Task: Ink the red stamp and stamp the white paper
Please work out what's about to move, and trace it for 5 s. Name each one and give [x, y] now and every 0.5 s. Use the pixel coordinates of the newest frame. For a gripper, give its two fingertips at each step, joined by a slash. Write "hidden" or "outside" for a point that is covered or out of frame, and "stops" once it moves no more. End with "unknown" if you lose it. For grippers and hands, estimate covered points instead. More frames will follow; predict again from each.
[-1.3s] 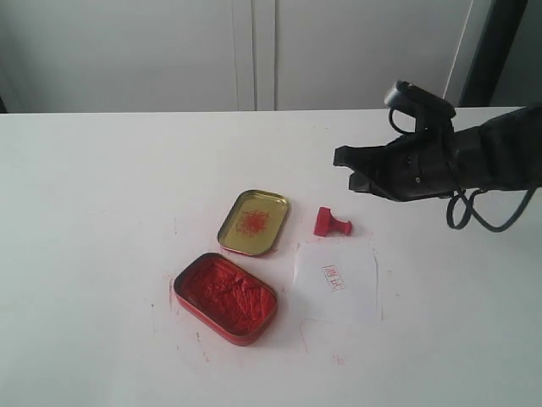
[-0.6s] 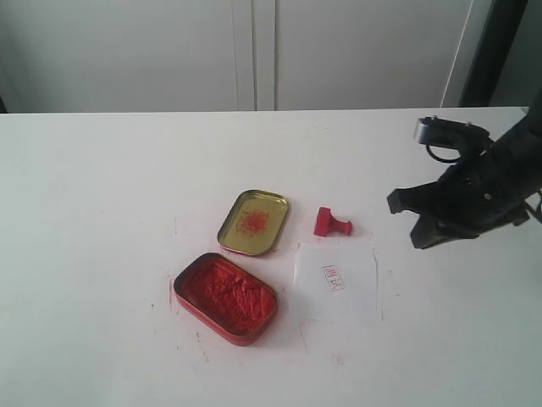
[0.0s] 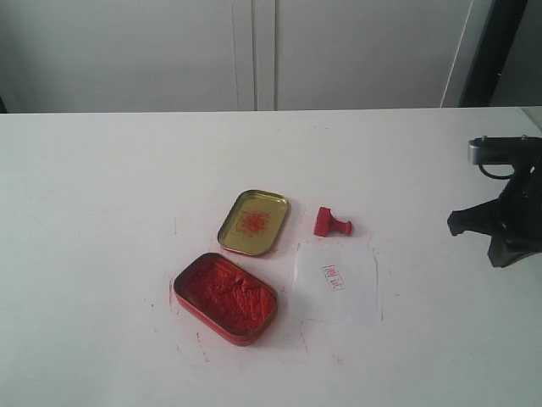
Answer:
robot's right gripper: [491, 266]/[491, 266] [509, 219]/[509, 219] outside outside outside outside outside outside outside outside outside

